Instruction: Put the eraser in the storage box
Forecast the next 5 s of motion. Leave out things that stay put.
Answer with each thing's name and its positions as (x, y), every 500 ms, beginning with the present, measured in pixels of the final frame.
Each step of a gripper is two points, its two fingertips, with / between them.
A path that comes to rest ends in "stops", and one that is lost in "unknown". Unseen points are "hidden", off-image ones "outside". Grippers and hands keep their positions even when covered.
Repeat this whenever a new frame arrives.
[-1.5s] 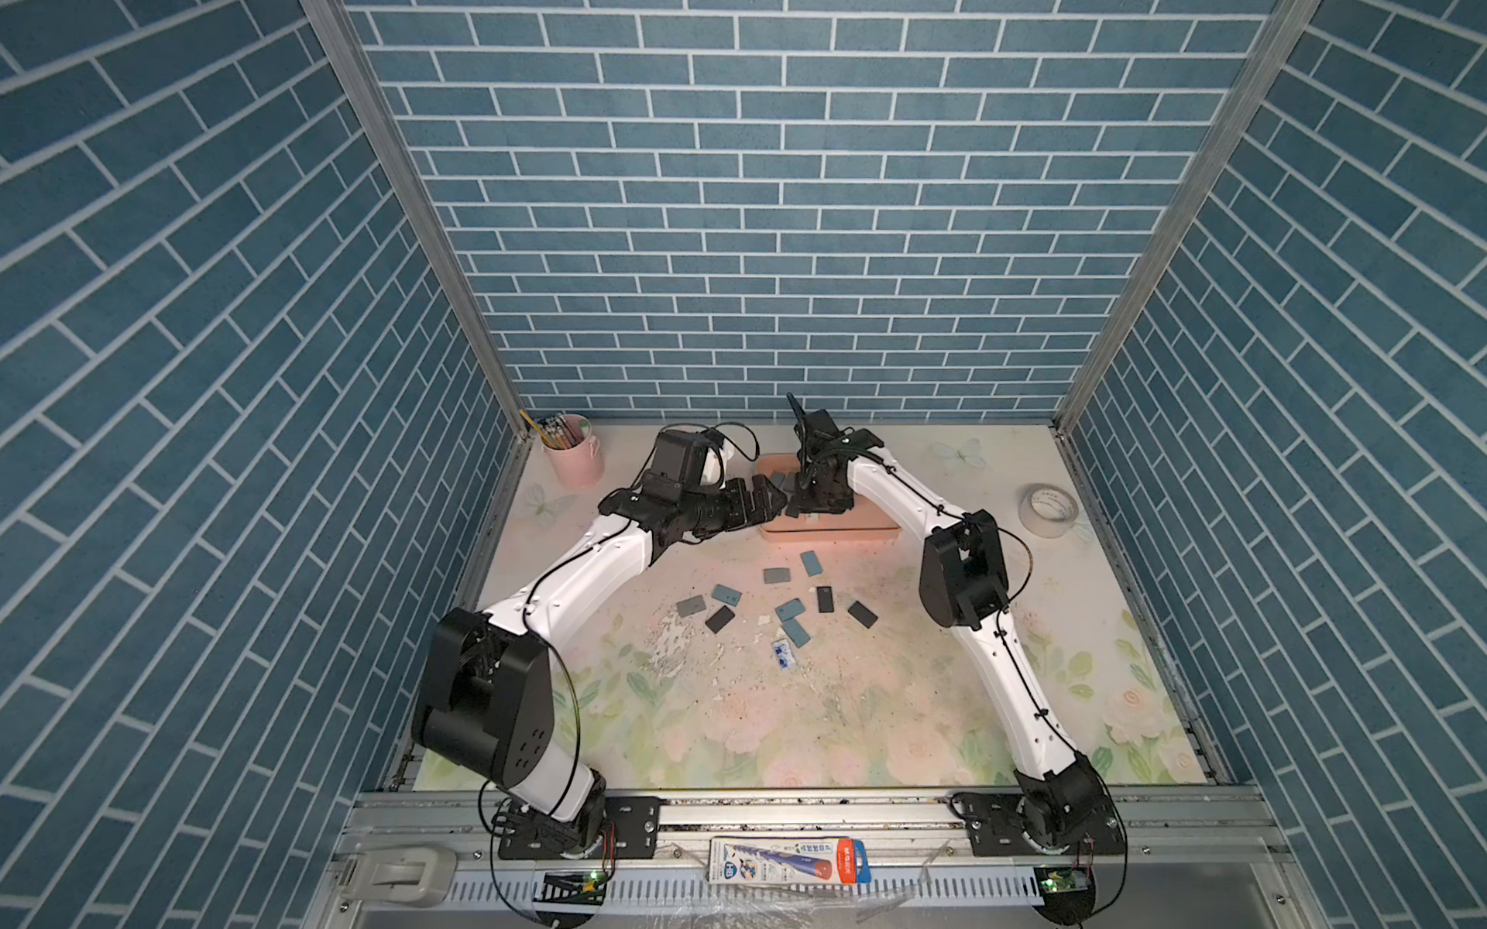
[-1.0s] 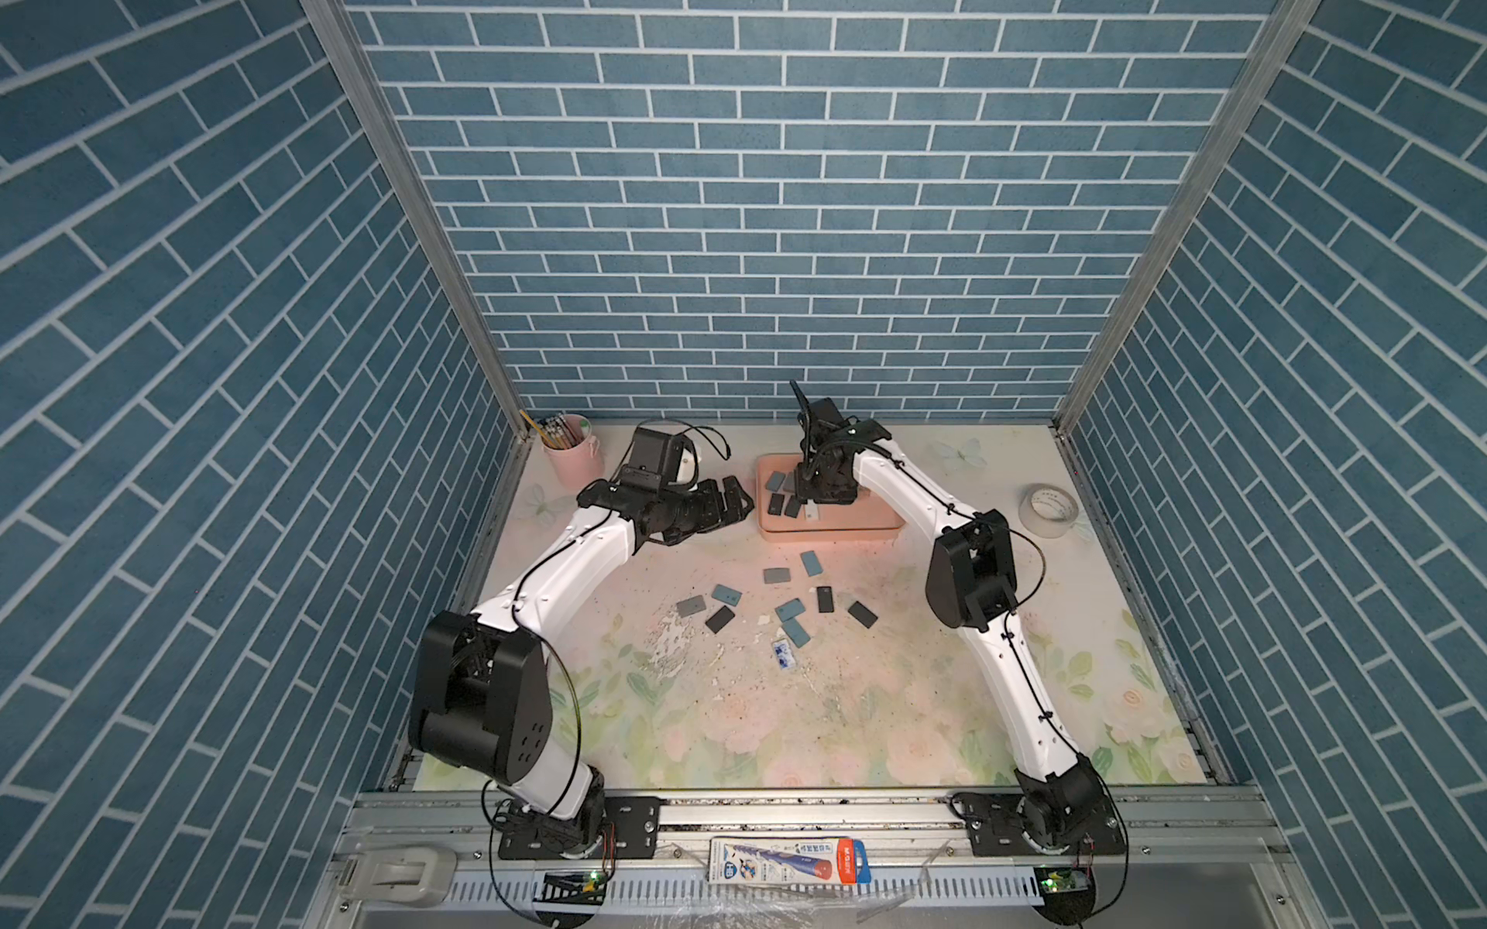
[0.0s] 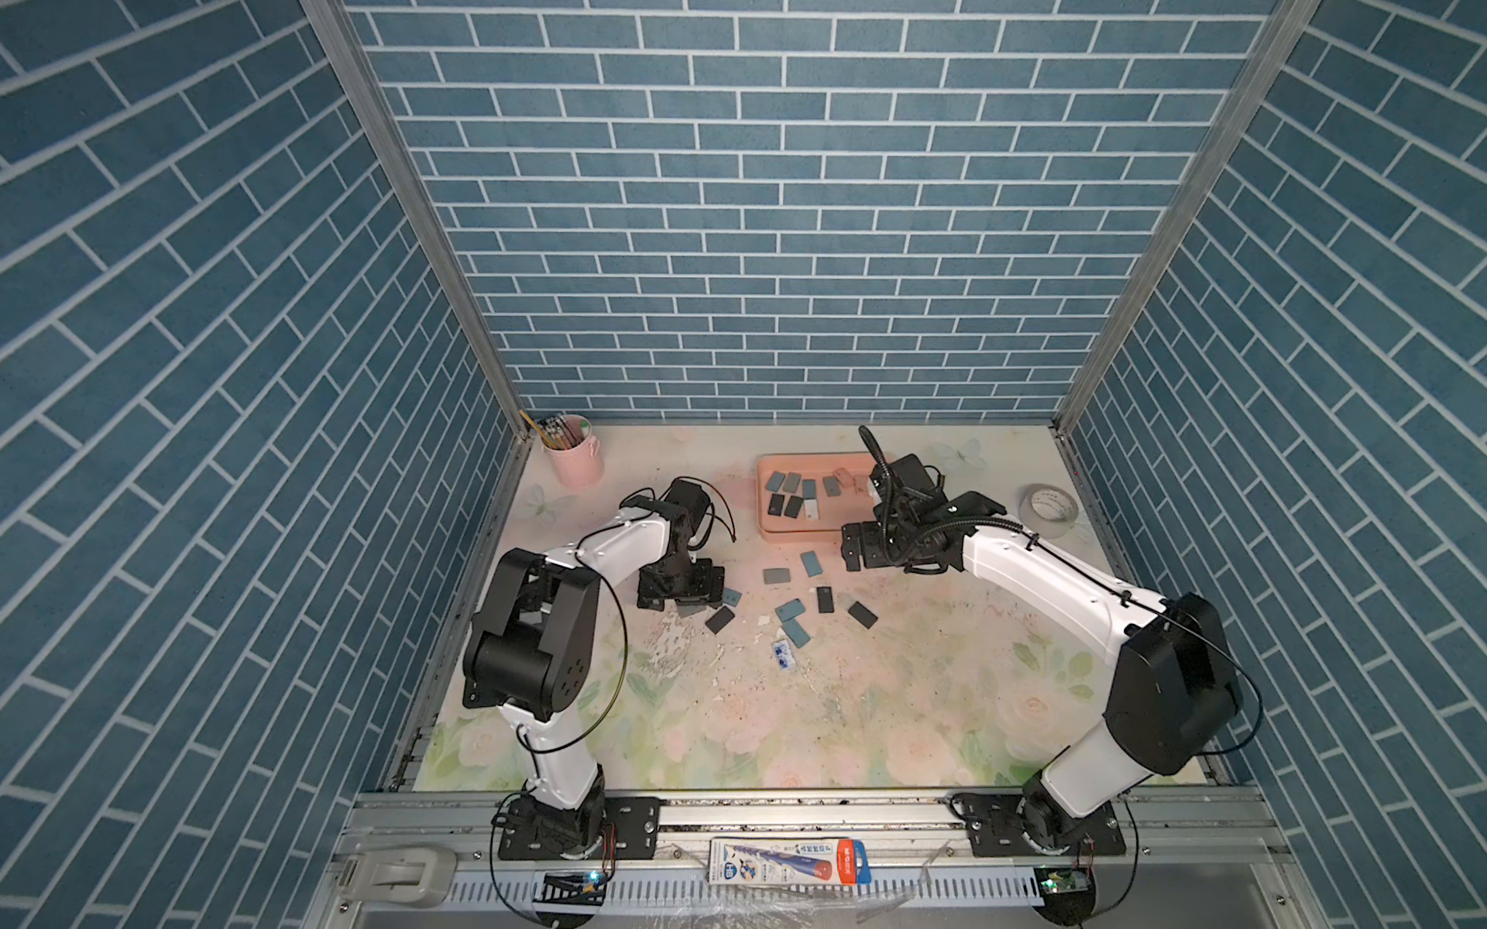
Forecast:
grey eraser: (690, 606) (690, 606) (690, 606) (690, 606) hidden hidden hidden hidden hidden hidden (832, 509)
robot's left gripper: (665, 608)/(716, 606) (659, 611)/(700, 617) (673, 607)/(699, 613) (685, 605)/(698, 608) (727, 519)/(739, 521) (798, 486)/(810, 488) (830, 502)/(841, 501) (828, 505)/(839, 503) (823, 515)/(837, 513) (822, 515)/(841, 512) (823, 454)/(859, 448)
robot's right gripper: (844, 551)/(899, 547) (842, 546)/(897, 542) (842, 547)/(896, 543) (846, 545)/(900, 542) (879, 521)/(934, 526) (906, 509)/(961, 520) (920, 524)/(974, 538) (921, 524)/(974, 539) (921, 524)/(974, 538) (921, 524)/(974, 539) (903, 541)/(954, 547)

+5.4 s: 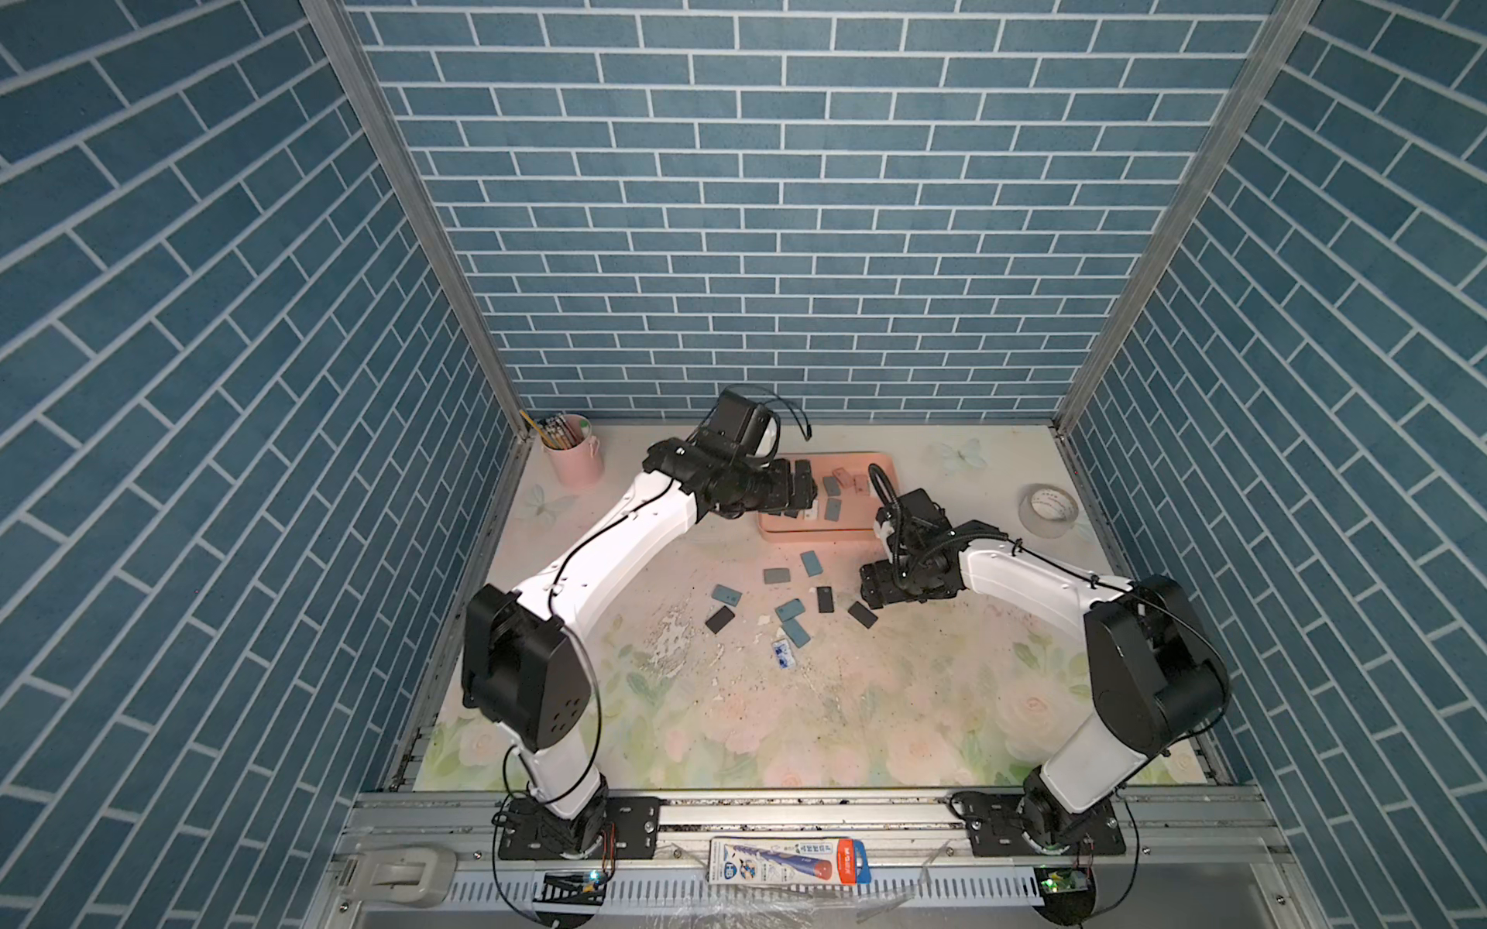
black eraser: (862, 613) hidden hidden hidden (862, 511) (850, 506) (848, 506) (836, 506) (825, 506) stops
robot's left gripper: (760, 498)/(816, 492) (738, 562)/(792, 554) (745, 554)/(797, 545) (745, 534)/(798, 524) (740, 532)/(791, 521) (738, 535)/(789, 523) (738, 536)/(788, 524) (738, 536)/(788, 525) (735, 541)/(786, 529) (724, 544)/(775, 532) (718, 545)/(769, 533)
robot's right gripper: (863, 595)/(905, 587) (855, 617)/(883, 607) (863, 615)/(874, 611) (860, 498)/(871, 496) (855, 509)/(866, 508) (843, 505)/(853, 505) (839, 505)/(849, 505) (826, 503)/(836, 503) (814, 506)/(827, 505) (813, 507)/(830, 506) (815, 493)/(833, 492)

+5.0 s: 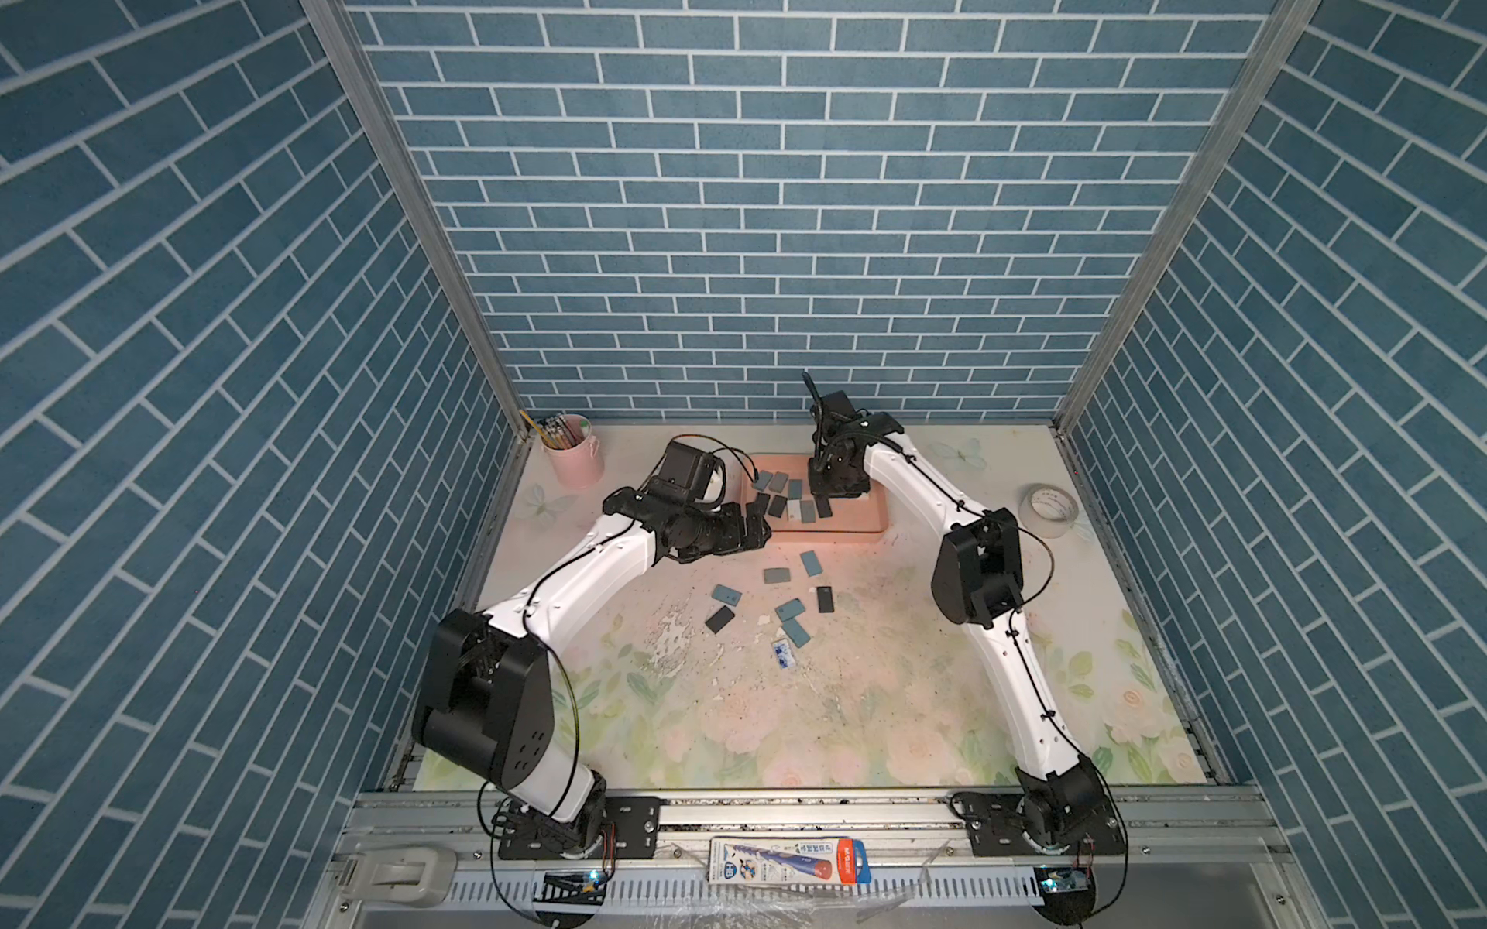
robot's left gripper: (718, 545)/(769, 533) (688, 569)/(742, 562) (699, 626)/(739, 628) (707, 626)/(724, 629) (716, 614)/(728, 616) (744, 536)/(756, 537) (758, 514)/(770, 515) (757, 522)/(769, 523) (765, 520)/(776, 522) (792, 541)/(803, 541) (832, 535)/(843, 534)
robot's right gripper: (815, 493)/(833, 492) (830, 484)/(882, 479) (853, 551)/(907, 543) (854, 546)/(908, 539) (859, 539)/(913, 534) (869, 523)/(922, 523) (883, 511)/(915, 515) (885, 521)/(889, 521) (883, 545)/(885, 545) (870, 544)/(888, 544) (888, 510)/(942, 515)

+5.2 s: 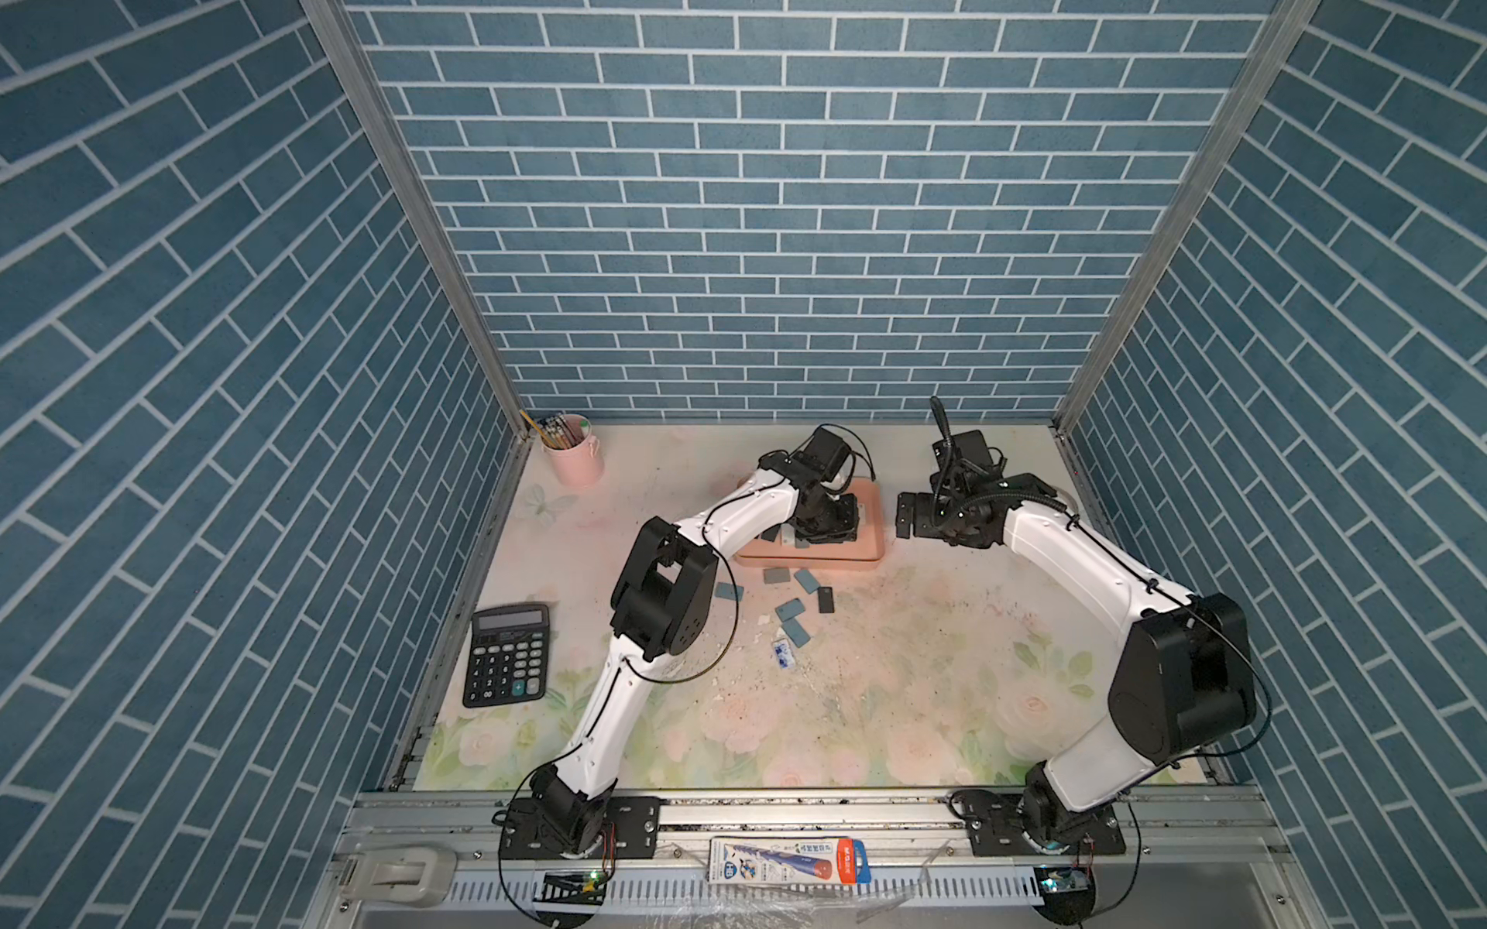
black eraser: (825, 599) (825, 599) (825, 599) (825, 599) (825, 599) (825, 599) (825, 599) hidden hidden hidden (858, 533)
robot's left gripper: (844, 538)/(854, 536) (839, 540)/(849, 539) (833, 542)/(843, 540) (829, 538)/(849, 535) (819, 502)/(853, 497) (700, 505)/(761, 498) (671, 546)/(729, 536) (688, 542)/(742, 529) (703, 537)/(754, 523) (714, 527)/(763, 512) (714, 530)/(763, 515)
robot's right gripper: (899, 521)/(954, 527) (912, 529)/(967, 538) (912, 529)/(967, 537) (913, 525)/(968, 534) (907, 538)/(961, 545) (838, 597)/(878, 590) (818, 596)/(841, 592) (824, 599)/(836, 596) (834, 528)/(847, 526) (866, 519)/(877, 519) (852, 536)/(863, 535)

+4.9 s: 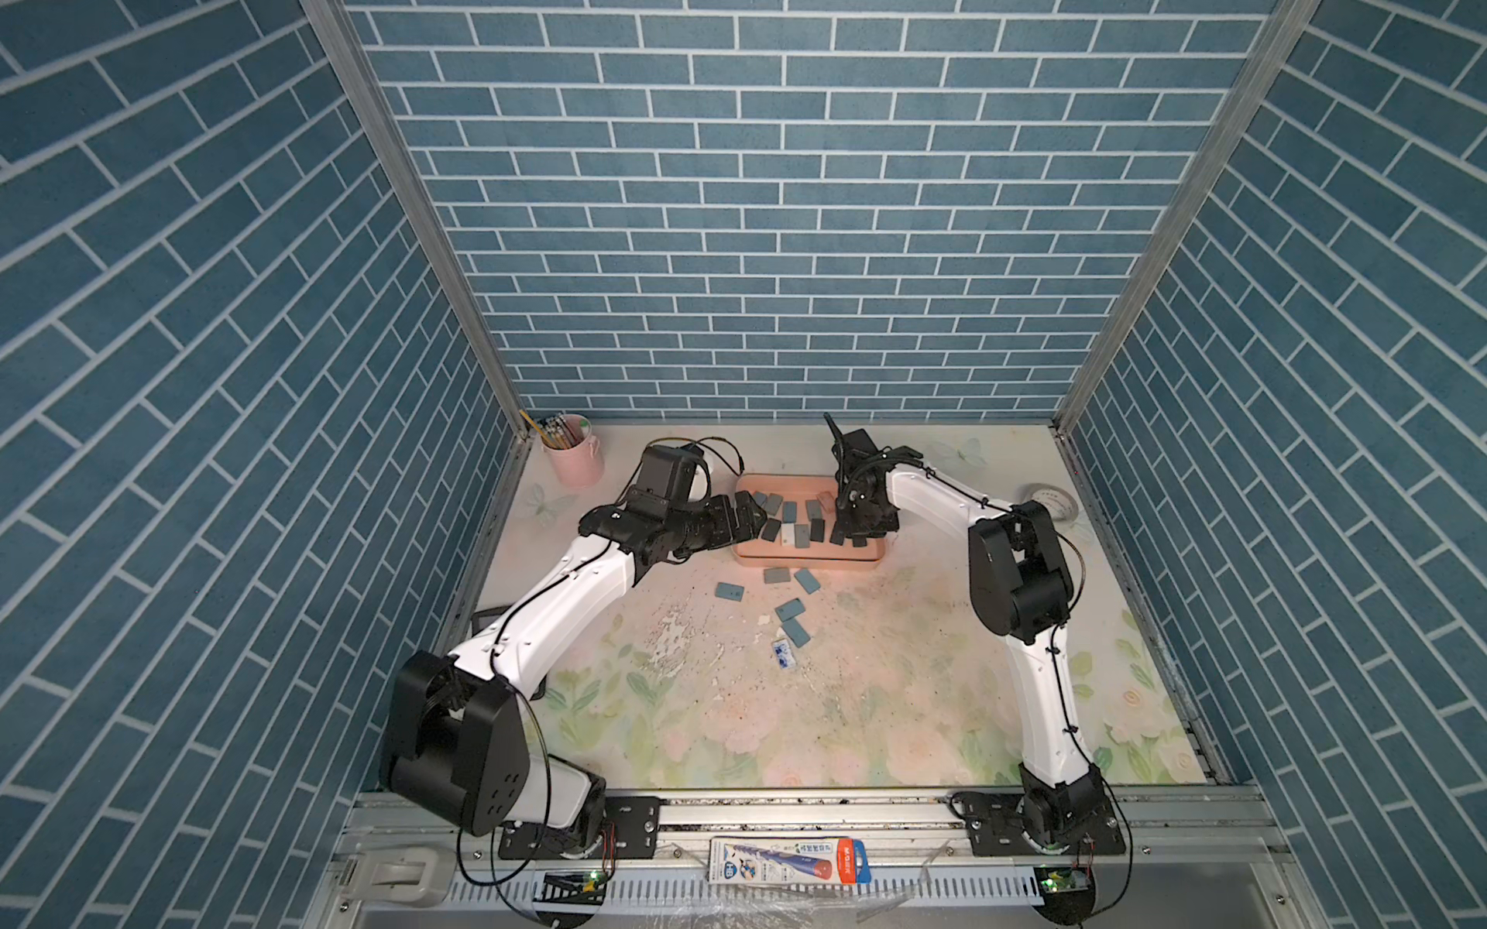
black eraser: (818, 530) (814, 527) (809, 525) (802, 525) (795, 525) stops
black eraser: (839, 532) (835, 529) (830, 527) (822, 526) (813, 526) stops
black eraser: (860, 534) (853, 530) (846, 527) (837, 526) (828, 526) (820, 525) (819, 524) (818, 523) hidden hidden hidden
robot's left gripper: (716, 532)/(765, 517) (708, 533)/(757, 515) (710, 532)/(758, 515) (709, 524)/(751, 501) (729, 523)/(768, 498) (730, 521)/(770, 497) (724, 525)/(766, 502) (709, 514)/(756, 495) (682, 575)/(734, 559) (695, 600)/(746, 582) (705, 584)/(752, 562)
robot's right gripper: (853, 533)/(863, 533) (848, 532)/(858, 532) (837, 524)/(847, 523) (829, 523)/(839, 523) (816, 524)/(826, 523) (810, 524)/(825, 523) (809, 524)/(828, 522) (812, 512)/(839, 509) (809, 531)/(861, 519) (810, 588)/(848, 576) (798, 589)/(823, 580)

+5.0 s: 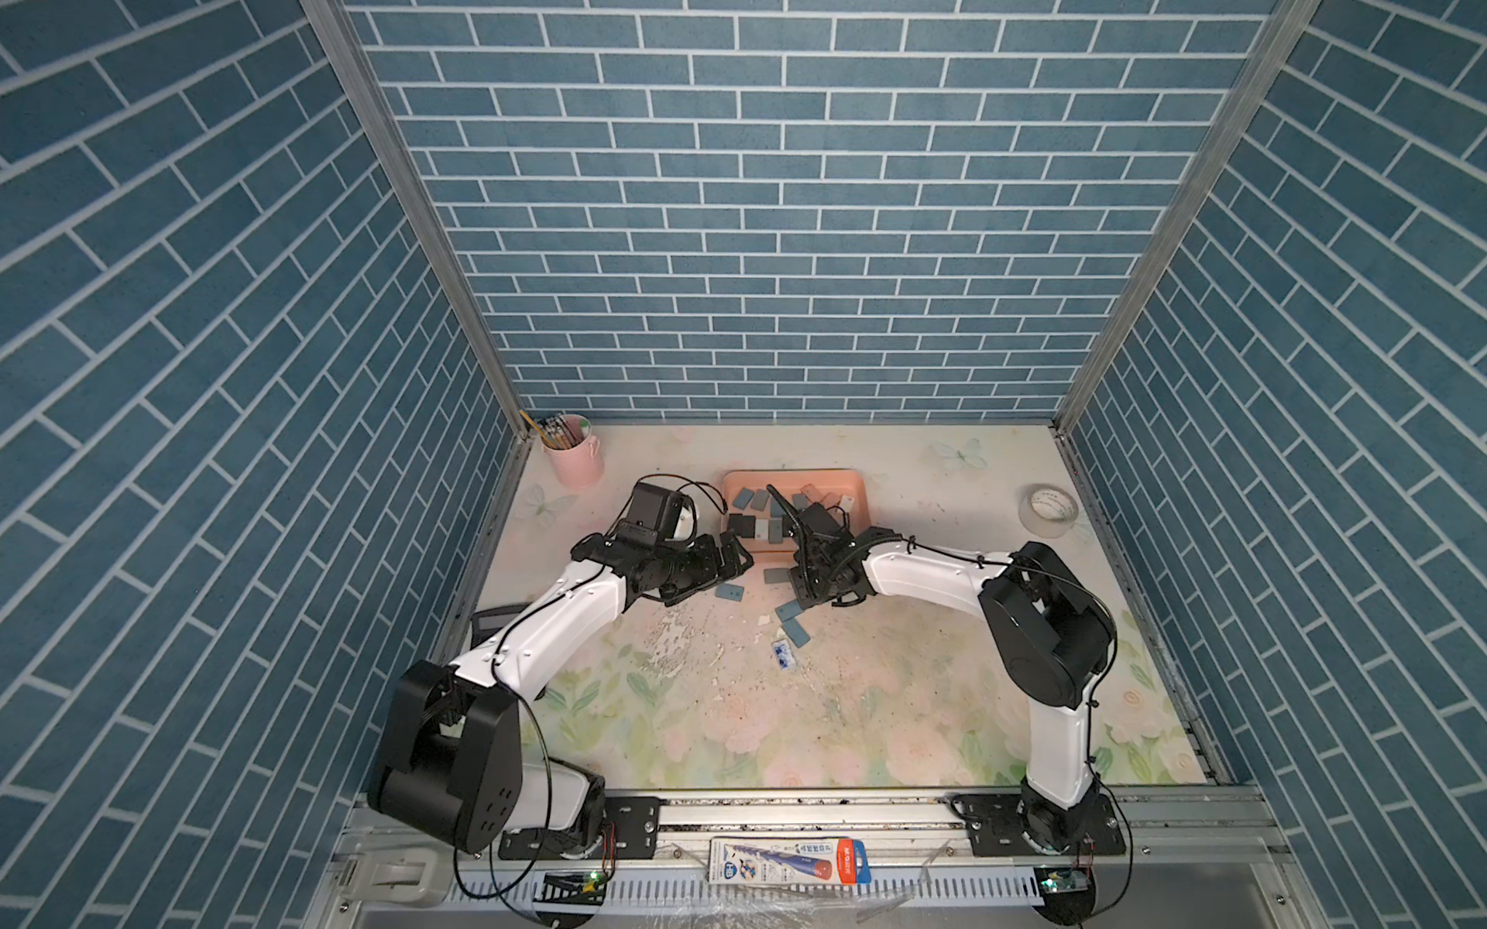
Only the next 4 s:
robot's left gripper: (705, 584)/(752, 562) (706, 582)/(753, 560) (710, 560)/(756, 538) (721, 538)/(765, 518) (723, 542)/(767, 521) (723, 546)/(768, 525) (702, 563)/(753, 548) (693, 582)/(746, 572) (699, 587)/(753, 593)
robot's right gripper: (798, 589)/(823, 580) (799, 580)/(814, 575) (815, 554)/(826, 551) (835, 498)/(846, 497) (836, 524)/(846, 523) (827, 523)/(842, 521) (824, 518)/(847, 516) (818, 488)/(867, 483) (847, 538)/(900, 530)

